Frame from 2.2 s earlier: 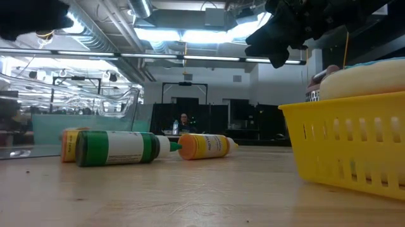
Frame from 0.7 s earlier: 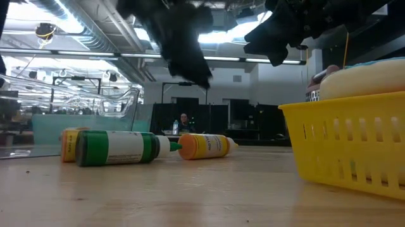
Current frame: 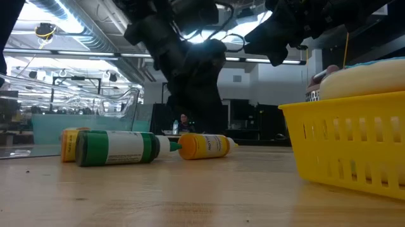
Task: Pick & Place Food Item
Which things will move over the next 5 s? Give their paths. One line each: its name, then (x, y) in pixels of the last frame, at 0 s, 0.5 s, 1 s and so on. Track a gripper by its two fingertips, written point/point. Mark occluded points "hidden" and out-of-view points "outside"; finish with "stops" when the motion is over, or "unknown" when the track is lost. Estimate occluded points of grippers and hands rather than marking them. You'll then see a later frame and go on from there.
yellow paint bottle: (206, 146) (208, 146) (190, 127) (177, 84) (117, 57) (56, 46) (14, 94) (10, 115) (8, 133) (9, 135) (10, 138)
green paint bottle: (123, 148) (118, 148) (110, 149) (104, 149) stops
robot's left gripper: (216, 128)/(225, 121) (209, 158)/(220, 153) (199, 149)/(203, 148) (186, 88)/(189, 86) (130, 52)/(128, 49) (68, 60)/(61, 57) (21, 100)/(10, 100) (0, 137)/outside (19, 136)/outside (32, 123)/(4, 127) (104, 73)/(91, 74)

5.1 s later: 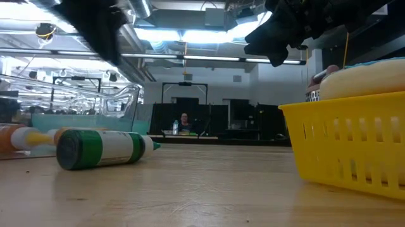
green paint bottle: (104, 149) (104, 149) (104, 149) (104, 149) (104, 149) (107, 149) (113, 148) (130, 145) (142, 84) (137, 29) (90, 47)
robot's left gripper: (118, 66)/(109, 63) (156, 73)/(157, 71) (173, 63)/(172, 52) (158, 96)/(163, 87) (139, 111)/(153, 104) (114, 138)/(129, 139) (116, 149)/(131, 150) (127, 151)/(134, 151) (202, 53)/(208, 47) (140, 32)/(138, 31) (94, 41)/(89, 40)

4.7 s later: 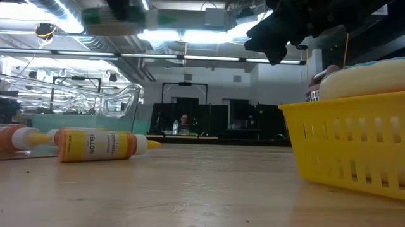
yellow paint bottle: (10, 138) (10, 138) (10, 138) (9, 138) (9, 138) (10, 138) (10, 138) (10, 138) (14, 138) (16, 134) (17, 128)
green paint bottle: (125, 21) (68, 64) (47, 114) (53, 136) (54, 139) (54, 139) (54, 139) (54, 139) (57, 138) (58, 134) (58, 128)
yellow paint bottle: (106, 145) (106, 145) (106, 145) (106, 145) (106, 145) (106, 145) (106, 145) (106, 145) (106, 145) (99, 145) (88, 146)
clear plastic bin: (65, 118) (65, 118) (65, 118) (65, 118) (65, 118) (65, 118) (65, 118) (65, 118) (65, 117) (64, 114) (62, 110)
orange paint bottle: (77, 137) (77, 137) (77, 137) (82, 137) (82, 137) (82, 137) (82, 137) (82, 137) (84, 138) (87, 136) (91, 132)
robot's left gripper: (127, 24)/(124, 23) (73, 66)/(67, 65) (53, 115)/(47, 116) (78, 98)/(66, 96) (137, 58)/(137, 56) (172, 80)/(172, 77) (155, 111)/(149, 113) (140, 122)/(139, 125) (134, 142)/(135, 146) (152, 135)/(154, 136) (140, 146)/(137, 151)

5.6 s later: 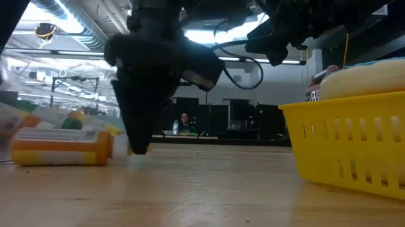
yellow paint bottle: (19, 120) (23, 127) (28, 134) (30, 137) stops
green paint bottle: (58, 121) hidden hidden hidden hidden hidden hidden (63, 139) stops
yellow paint bottle: (74, 147) (66, 147) (57, 148) (55, 148) (56, 148) (56, 148) (112, 99) (148, 56) (150, 27) (113, 37) (24, 93)
clear plastic bin: (61, 105) (59, 108) (58, 111) stops
orange paint bottle: (96, 127) (91, 131) (85, 136) stops
robot's left gripper: (143, 151)/(141, 155) (148, 122)/(146, 125) (116, 133)/(110, 139) (110, 144)/(105, 148) (109, 154)/(104, 159) (99, 159)/(94, 163) (153, 122)/(153, 124) (175, 49)/(176, 49) (174, 30)/(174, 28) (111, 28)/(108, 27) (56, 87)/(50, 87)
robot's right gripper: (247, 40)/(243, 51) (247, 40)/(243, 51) (248, 39)/(243, 51) (248, 39)/(243, 51) (248, 39)/(243, 51) (248, 39)/(243, 51) (248, 40)/(243, 51) (249, 38)/(244, 50) (248, 32)/(243, 45) stops

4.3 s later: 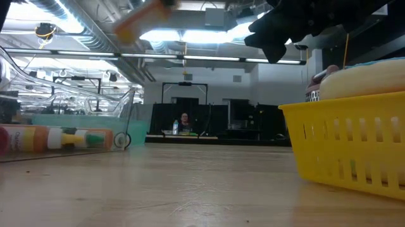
yellow paint bottle: (33, 139) (33, 139) (33, 139) (35, 138) (35, 138) (35, 138) (35, 138) (38, 131) (41, 120) (13, 122) (15, 134)
green paint bottle: (63, 139) (63, 139) (64, 139) (65, 139) (65, 139) (65, 139) (65, 139) (67, 135) (70, 129) (42, 129) (46, 137)
yellow paint bottle: (148, 15) (59, 71) (19, 119) (30, 141) (30, 141) (30, 141) (30, 141) (32, 133) (36, 119) (7, 118) (3, 136)
clear plastic bin: (57, 113) (57, 113) (57, 113) (58, 113) (58, 113) (58, 113) (58, 113) (59, 106) (61, 94) (41, 105) (40, 116)
orange paint bottle: (85, 139) (85, 139) (86, 139) (87, 139) (87, 139) (87, 139) (87, 139) (88, 137) (90, 134) (70, 137) (75, 138)
robot's left gripper: (169, 12)/(168, 8) (65, 56)/(59, 55) (41, 120)/(33, 121) (67, 104)/(53, 105) (116, 55)/(109, 59) (131, 72)/(123, 74) (147, 95)/(137, 96) (125, 107)/(115, 108) (132, 123)/(120, 126) (128, 127)/(114, 131) (137, 115)/(125, 119)
robot's right gripper: (248, 31)/(243, 44) (249, 30)/(243, 43) (249, 31)/(243, 44) (250, 32)/(244, 45) (250, 32)/(244, 45) (247, 39)/(242, 50) (237, 33)/(234, 42) (234, 40)/(234, 48) (232, 35)/(233, 44) stops

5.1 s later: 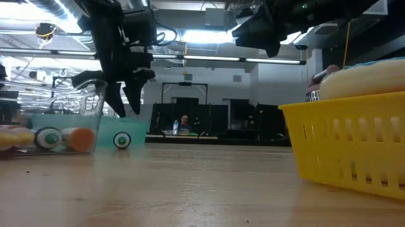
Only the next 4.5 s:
yellow paint bottle: (2, 139) (2, 139) (2, 139) (2, 139) (2, 139) (5, 139) (14, 138) stops
green paint bottle: (122, 140) (122, 140) (122, 140) (122, 140) (122, 140) (121, 140) (118, 140) (120, 139) (134, 131) (147, 124)
robot's left gripper: (138, 114)/(125, 118) (165, 97)/(162, 99) (155, 99)/(163, 99) (137, 116)/(148, 116) (127, 121)/(145, 123) (115, 132)/(133, 136) (111, 139)/(128, 144) (110, 141)/(126, 146) (112, 142)/(123, 145) (138, 128)/(149, 130)
robot's right gripper: (232, 36)/(233, 45) (231, 35)/(233, 44) (232, 44)/(235, 50) (235, 48)/(236, 56) (244, 42)/(240, 52) (253, 41)/(246, 51) stops

